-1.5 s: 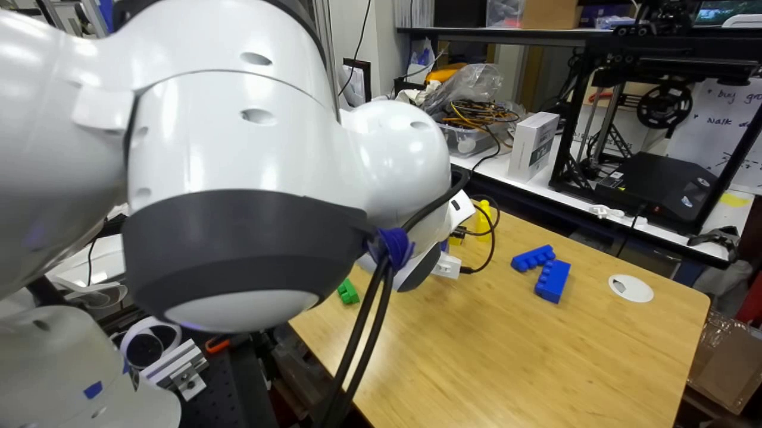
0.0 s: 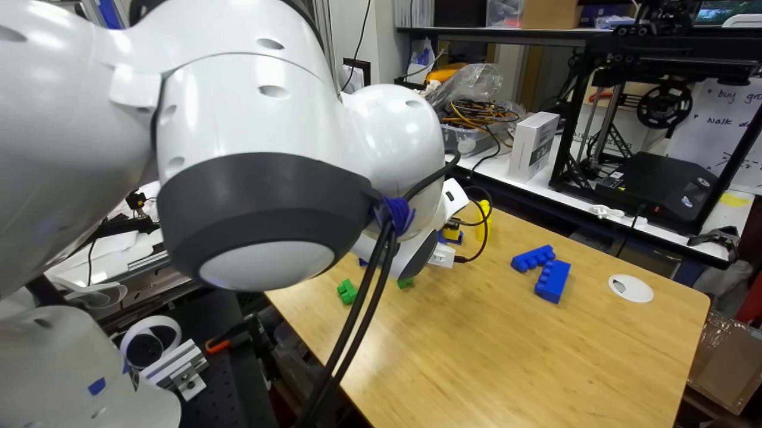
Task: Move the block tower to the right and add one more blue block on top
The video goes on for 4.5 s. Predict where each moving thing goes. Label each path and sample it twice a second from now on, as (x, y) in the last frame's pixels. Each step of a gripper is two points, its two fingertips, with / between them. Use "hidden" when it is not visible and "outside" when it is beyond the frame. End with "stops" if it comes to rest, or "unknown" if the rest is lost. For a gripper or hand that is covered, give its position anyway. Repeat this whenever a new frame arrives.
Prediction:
gripper: (443, 223)/(420, 218) (443, 224)/(420, 219) (451, 232)/(428, 228) (451, 232)/(428, 229) (448, 226)/(416, 224) (454, 203)/(420, 205) (446, 193)/(410, 199) (428, 190)/(392, 195) (430, 189)/(391, 192) (437, 180)/(398, 174)

